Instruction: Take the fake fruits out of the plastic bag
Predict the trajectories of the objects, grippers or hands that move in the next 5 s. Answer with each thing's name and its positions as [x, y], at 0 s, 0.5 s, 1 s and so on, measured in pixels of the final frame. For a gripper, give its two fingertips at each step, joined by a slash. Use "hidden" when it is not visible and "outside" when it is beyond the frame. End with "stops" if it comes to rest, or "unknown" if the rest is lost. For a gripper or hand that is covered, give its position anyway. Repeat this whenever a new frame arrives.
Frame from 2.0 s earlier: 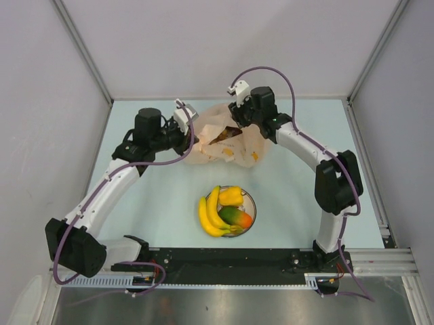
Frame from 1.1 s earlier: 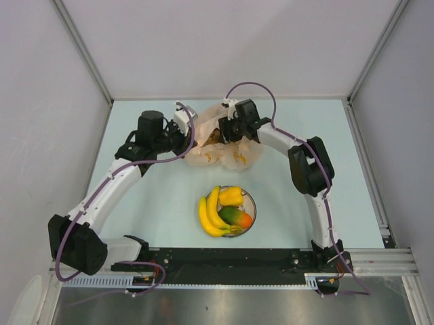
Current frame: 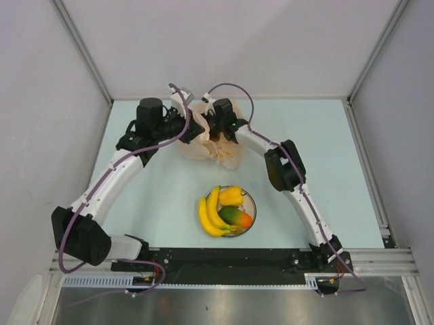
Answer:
orange: hidden [216, 139] [216, 139] [229, 145] [242, 151] [249, 186] [249, 202] stops
robot's left gripper: [205, 129]/[205, 129] [210, 129]/[210, 129] [209, 132]/[209, 132] [199, 120]/[199, 120] [200, 118]/[200, 118] [199, 125]/[199, 125] stops
robot's right gripper: [184, 136]/[198, 135] [180, 138]/[192, 137] [186, 135]/[195, 134] [208, 128]/[218, 125] [241, 154]/[249, 144] [257, 199]/[259, 185] [255, 209]/[255, 195] [253, 210]/[252, 195] [259, 215]/[258, 194] [255, 195]/[260, 174] [230, 156]/[243, 138]

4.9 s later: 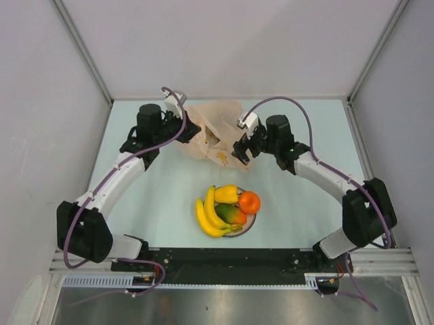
translucent peach plastic bag: [218, 133] [218, 127] [240, 111] [256, 131] [255, 113] [268, 118] [281, 124] [284, 128] [278, 133] [276, 134] [280, 131]
brown longan bunch: [212, 137] [221, 131] hidden [245, 138] hidden hidden [288, 133] [285, 136] [283, 141] [283, 143] hidden
dark red grape bunch: hidden [231, 127] hidden [250, 130] [254, 124] [272, 127] [289, 130] [295, 136] hidden hidden hidden
robot's left gripper: [200, 128]/[200, 128] [204, 119]/[204, 119] [243, 74]/[243, 74] [237, 138]/[237, 138] [242, 77]/[242, 77] [242, 65]/[242, 65] [242, 131]/[242, 131] [245, 135]/[245, 135] [242, 144]/[242, 144] stops
robot's right gripper: [232, 153]/[244, 135] [250, 127]/[251, 126] [284, 70]/[284, 70] [306, 114]/[306, 114] [313, 73]/[313, 73] [330, 58]/[330, 58] [314, 119]/[335, 113] [280, 116]/[287, 111] [279, 126]/[281, 124] [279, 137]/[279, 137] [270, 146]/[283, 135]

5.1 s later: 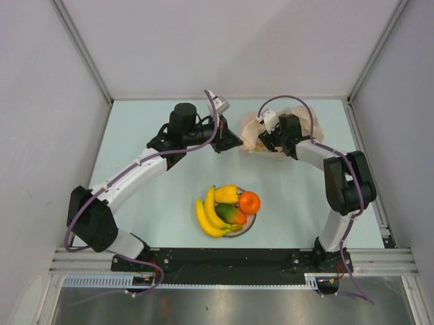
brown longan bunch: hidden hidden [285, 140] [281, 151] [254, 187] [235, 197] [227, 206] [225, 210] stops
dark red grape bunch: hidden hidden [298, 144] [288, 132] [289, 131] [292, 132] [291, 134] [291, 135] [290, 135] [290, 135] [290, 141]
robot's left gripper: [243, 142]/[243, 142] [243, 149]/[243, 149] [247, 137]/[247, 137] [246, 134]/[246, 134] [233, 127]/[233, 127] [229, 124]/[229, 124] [226, 132]/[226, 132] [224, 132]/[224, 132] [224, 131]/[224, 131] [224, 131]/[224, 131] [225, 135]/[225, 135]
robot's right gripper: [271, 145]/[283, 134] [280, 133]/[280, 133] [283, 130]/[283, 129] [283, 147]/[283, 145] [253, 183]/[253, 182] [231, 190]/[232, 188] [222, 199]/[222, 198] [217, 203]/[218, 202] [219, 206]/[222, 203] [222, 204]/[228, 189] [254, 149]/[255, 147]

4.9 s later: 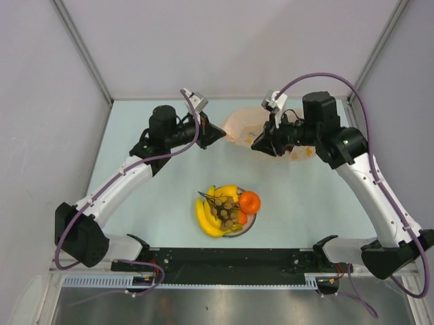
translucent peach plastic bag: [275, 133] [271, 139] [269, 148] [270, 146] [268, 139] [269, 131] [269, 130] [245, 132] [251, 144] [250, 135] [249, 136]
dark red grape bunch: [290, 141] hidden hidden hidden hidden hidden hidden [257, 138] [261, 149] [257, 145] [256, 144]
robot's left gripper: [225, 132]/[225, 132] [226, 141]/[226, 141] [226, 149]/[226, 149] [227, 148]/[227, 148] [228, 147]/[228, 147] [230, 149]/[230, 149] [231, 147]/[231, 147] [230, 146]/[230, 146] [223, 147]/[228, 152] [222, 132]/[232, 143] [228, 131]/[228, 131]
robot's right gripper: [251, 147]/[252, 144] [271, 175]/[272, 173] [263, 160]/[268, 152] [268, 149]/[268, 149] [268, 133]/[269, 130] [272, 125]/[275, 117] [280, 128]/[280, 128] [257, 115]/[257, 115] [251, 138]/[251, 138] [247, 134]/[247, 134] [244, 131]/[244, 131]

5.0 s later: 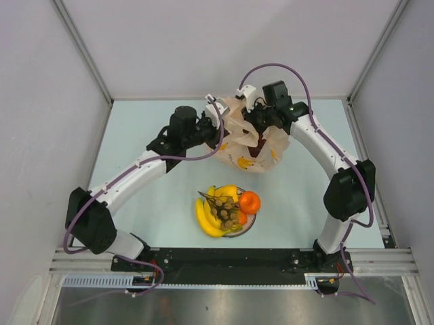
translucent peach plastic bag: [250, 136] [248, 133] [242, 133] [236, 114] [239, 113] [244, 130] [248, 147] [250, 151] [252, 154] [252, 141] [252, 138]
dark red grape bunch: [256, 144] [251, 142] [247, 147] [236, 126] [242, 121] [248, 146] [250, 169] hidden hidden [250, 165] [248, 166]
robot's left gripper: [229, 131]/[229, 131] [216, 120]/[216, 120] [229, 116]/[229, 116] [229, 116]/[229, 116] [222, 111]/[222, 111] [220, 137]/[220, 137] [221, 137]/[225, 139] [222, 136]/[226, 137] [222, 136]/[226, 138] [222, 137]/[233, 142] [235, 133]/[238, 135]
robot's right gripper: [244, 131]/[244, 131] [248, 135]/[248, 135] [236, 140]/[236, 140] [221, 108]/[221, 108] [227, 109]/[227, 109] [247, 147]/[247, 147] [249, 159]/[259, 140] [271, 184]/[281, 165] [253, 189]/[257, 169] [243, 133]/[252, 124] [233, 127]/[241, 119]

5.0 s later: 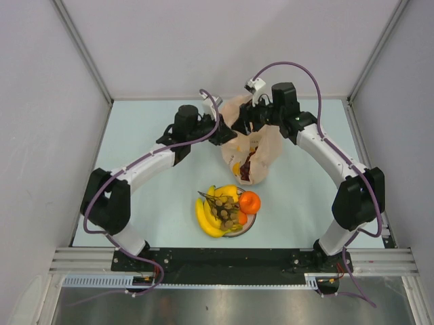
translucent peach plastic bag: [252, 138] [251, 137] [249, 138] [247, 139] [247, 139] [247, 139] [247, 139] [247, 139] [248, 136] [251, 140] [251, 123]
dark red grape bunch: [248, 167] [247, 168] [246, 170] [246, 171] [247, 173] [247, 173] [247, 172] [249, 169] hidden hidden [242, 121]
robot's left gripper: [236, 134]/[237, 134] [239, 121]/[239, 121] [232, 120]/[232, 120] [227, 125]/[227, 125] [227, 125]/[227, 125] [227, 125]/[227, 125] [227, 126]/[227, 126] [227, 126]/[227, 126] [228, 126]/[228, 126] [233, 128]/[233, 128] [226, 100]/[226, 100]
robot's right gripper: [232, 127]/[241, 119] [244, 151]/[251, 140] [237, 164]/[238, 157] [241, 175]/[239, 165] [243, 179]/[239, 170] [246, 185]/[241, 177] [245, 185]/[241, 180] [245, 176]/[245, 176] [236, 154]/[236, 154] [237, 131]/[237, 131] [233, 81]/[233, 81]

